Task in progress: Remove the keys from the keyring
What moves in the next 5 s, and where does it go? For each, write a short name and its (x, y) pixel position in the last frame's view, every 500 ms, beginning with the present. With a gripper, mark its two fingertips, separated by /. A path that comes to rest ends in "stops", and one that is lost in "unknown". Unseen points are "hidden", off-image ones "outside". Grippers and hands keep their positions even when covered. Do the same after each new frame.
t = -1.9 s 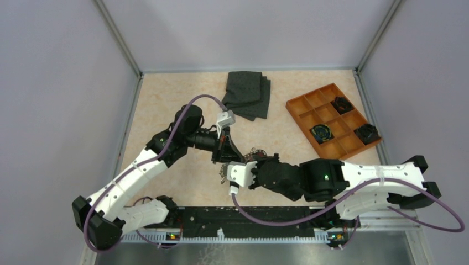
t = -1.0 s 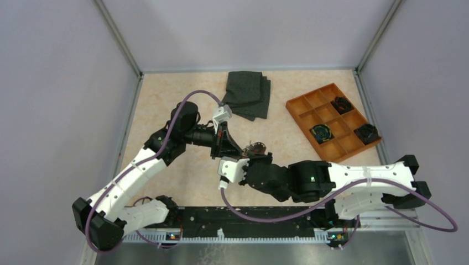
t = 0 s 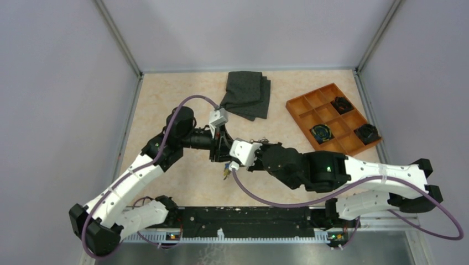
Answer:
large metal keyring with keys: (243, 155) (251, 165) (251, 174) (250, 174) (251, 172) (251, 171) (246, 168) (243, 167) (244, 165) (246, 161) (249, 159)
robot's left gripper: (243, 152)/(243, 157) (237, 145)/(238, 156) (244, 149)/(243, 156) (250, 158)/(248, 164) (252, 161)/(249, 167) (252, 161)/(252, 161) (250, 154)/(250, 154) (247, 154)/(247, 154) (247, 151)/(247, 151) (248, 146)/(248, 146) (247, 143)/(247, 143)
robot's right gripper: (253, 142)/(253, 142) (257, 150)/(257, 150) (255, 159)/(255, 158) (252, 161)/(252, 160) (251, 158)/(251, 157) (251, 157)/(251, 157) (249, 149)/(250, 149) stops

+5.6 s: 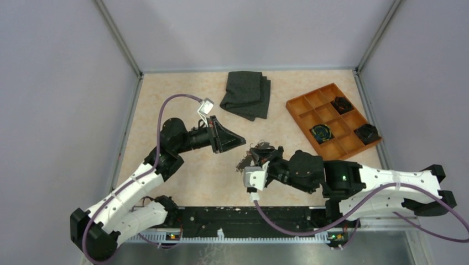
large metal keyring with keys: (253, 157) (254, 165) (254, 173) (251, 177) (249, 176) (248, 176) (248, 176) (248, 177) (248, 176) (248, 167) (247, 161)
robot's left gripper: (245, 139)/(245, 140) (238, 142)/(238, 146) (244, 155)/(243, 160) (245, 166)/(245, 167) (242, 167)/(241, 169) (246, 165)/(244, 170) (248, 166)/(246, 172) (247, 170)/(247, 170) (250, 164)/(250, 164) (249, 155)/(249, 155) (248, 148)/(248, 148)
robot's right gripper: (250, 150)/(250, 150) (254, 152)/(254, 151) (252, 162)/(253, 161) (249, 167)/(249, 166) (247, 167)/(247, 166) (246, 167)/(246, 166) (245, 168)/(245, 167) (246, 168)/(246, 167) (249, 162)/(249, 162) (251, 156)/(251, 156) (251, 154)/(251, 153)

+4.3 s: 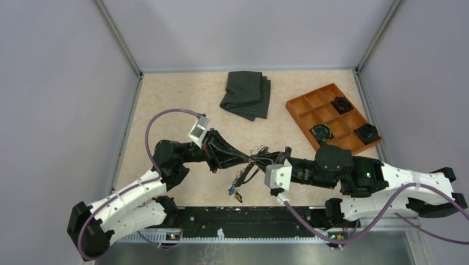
large metal keyring with keys: (248, 172) (247, 162) (246, 158) (250, 154) (252, 159) (253, 169) (254, 174) (253, 178) (253, 180) stops
robot's left gripper: (249, 157)/(249, 157) (248, 151)/(248, 151) (249, 145)/(249, 145) (249, 142)/(249, 142) (246, 140)/(247, 140) (236, 141)/(237, 144) (238, 152)/(237, 161) (242, 165)/(239, 174) (248, 164)/(245, 173) (251, 166)/(248, 174) (252, 167)/(251, 170)
robot's right gripper: (250, 157)/(250, 157) (252, 154)/(252, 153) (250, 152)/(250, 151) (250, 150)/(250, 150) (251, 152)/(251, 152) (255, 154)/(255, 154) (255, 164)/(255, 163) (254, 168)/(254, 167) stops

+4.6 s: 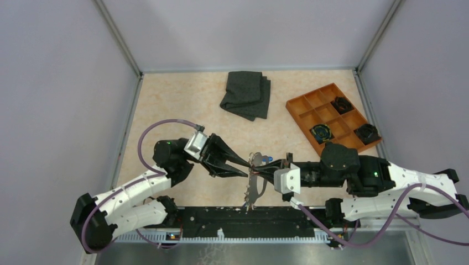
large metal keyring with keys: (255, 181) (255, 181) (256, 182) (251, 174) (250, 167) (250, 163) stops
robot's left gripper: (251, 167)/(248, 174) (252, 168)/(251, 170) (252, 165)/(252, 165) (252, 157)/(252, 157) (249, 148)/(249, 148) stops
robot's right gripper: (252, 170)/(252, 169) (252, 168)/(252, 168) (253, 165)/(253, 165) (254, 159)/(254, 159) (252, 155)/(252, 154) (252, 149)/(252, 149) (252, 144)/(252, 143) stops

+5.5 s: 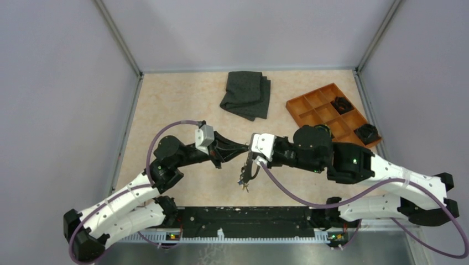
large metal keyring with keys: (251, 161) (252, 157) (251, 162) (251, 169) (250, 175) (249, 178) (249, 178) (248, 177) (246, 177) (248, 177) (253, 174)
robot's left gripper: (249, 148)/(249, 148) (248, 147)/(248, 147) (245, 153)/(245, 158) (243, 162)/(242, 167) (243, 168)/(242, 174) (246, 167)/(244, 174) (239, 162)/(239, 169) (245, 173)/(243, 179) (246, 167)/(244, 174) (247, 168)/(246, 173) (249, 169)/(249, 169)
robot's right gripper: (252, 145)/(252, 144) (251, 145)/(251, 145) (252, 152)/(252, 152) (251, 162)/(251, 161) (251, 167)/(251, 166) stops

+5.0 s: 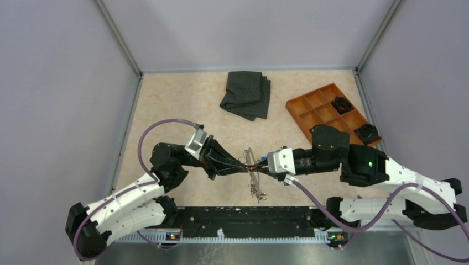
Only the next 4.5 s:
large metal keyring with keys: (254, 173) (249, 168) (245, 161) (246, 172) (252, 166) (250, 169) (246, 173) stops
robot's left gripper: (249, 169)/(249, 169) (246, 157)/(246, 157) (246, 150)/(246, 150) (245, 145)/(245, 145) (232, 135)/(233, 137) (233, 161)/(233, 164) (240, 164)/(240, 169) (246, 165)/(243, 170) stops
robot's right gripper: (249, 167)/(249, 166) (250, 157)/(250, 157) (250, 155)/(250, 155) (247, 158)/(247, 158) (247, 158)/(247, 157) (245, 161)/(245, 160) (245, 168)/(245, 168) stops

